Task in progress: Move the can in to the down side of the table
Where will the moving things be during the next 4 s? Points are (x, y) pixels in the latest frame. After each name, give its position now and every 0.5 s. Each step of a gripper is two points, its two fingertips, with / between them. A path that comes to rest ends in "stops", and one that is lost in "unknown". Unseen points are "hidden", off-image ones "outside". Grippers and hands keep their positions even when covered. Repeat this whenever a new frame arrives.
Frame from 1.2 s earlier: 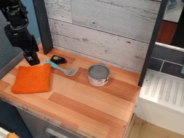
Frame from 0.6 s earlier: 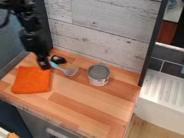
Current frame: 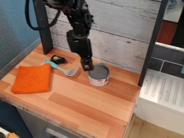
white can with gray lid: (99, 75) (99, 75) (99, 75) (92, 79) (86, 82) (78, 87) (70, 92) (62, 97) (57, 100)
black robot gripper: (89, 71)/(89, 68) (111, 74)/(111, 71) (122, 77)/(122, 75) (113, 82)/(113, 80) (105, 88)/(104, 85) (96, 90)/(95, 87) (86, 91)/(86, 88) (77, 92)/(77, 89) (72, 92)/(72, 89)

